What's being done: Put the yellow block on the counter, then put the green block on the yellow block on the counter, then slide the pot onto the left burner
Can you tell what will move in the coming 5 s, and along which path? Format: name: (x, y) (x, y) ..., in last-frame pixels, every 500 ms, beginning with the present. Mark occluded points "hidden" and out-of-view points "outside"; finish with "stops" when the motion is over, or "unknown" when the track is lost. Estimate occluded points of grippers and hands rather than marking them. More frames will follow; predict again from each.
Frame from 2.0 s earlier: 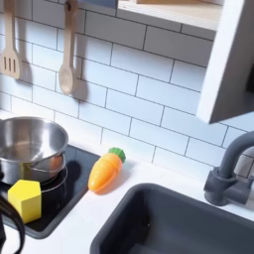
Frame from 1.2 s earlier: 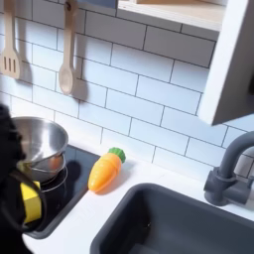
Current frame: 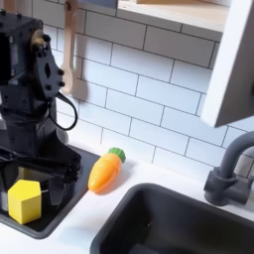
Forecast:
yellow pentagonal block: (25, 201) (25, 201) (25, 201) (25, 201) (29, 202) (30, 202) (30, 202) (30, 202) (29, 202) (49, 207) (66, 214)
gripper: (31, 185) (26, 181) (17, 181) (19, 186) (32, 188) (36, 191) (29, 193) (25, 196) (32, 193) (49, 198) (73, 203)

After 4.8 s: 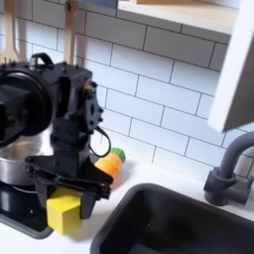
yellow pentagonal block: (64, 211) (68, 219) (70, 223) stops
gripper: (65, 201) (77, 203) (77, 203) (76, 198) (69, 155) (4, 167) outside outside outside outside outside

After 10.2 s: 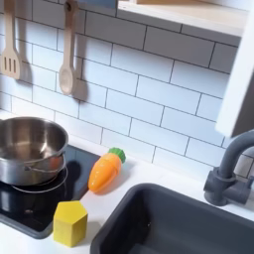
green block: hidden hidden hidden hidden hidden hidden hidden hidden hidden (5, 157) (19, 182)
gripper: outside outside outside outside outside outside outside outside outside (1, 146) (21, 172)

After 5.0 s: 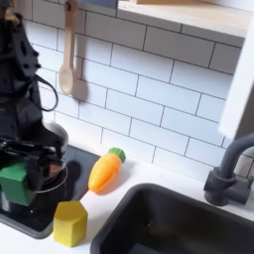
green block: (19, 182) (50, 189) (65, 196) (65, 201) (63, 206) (56, 205) (57, 206) (60, 202) (63, 200) (67, 201) (71, 203)
gripper: (21, 172) (54, 181) (69, 186) (68, 193) (66, 198) (60, 198) (61, 198) (64, 192) (68, 192) (74, 194) (74, 195)

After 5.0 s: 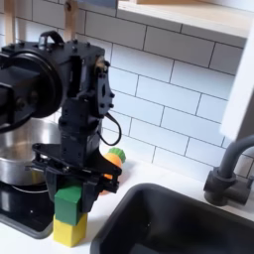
green block: (71, 203) (65, 202) (60, 200) (59, 201) (61, 202) (64, 203) stops
gripper: (74, 195) (71, 194) (64, 193) (62, 194) (64, 195) (68, 196) (68, 197) (67, 197) (66, 191) (61, 168) (39, 138)

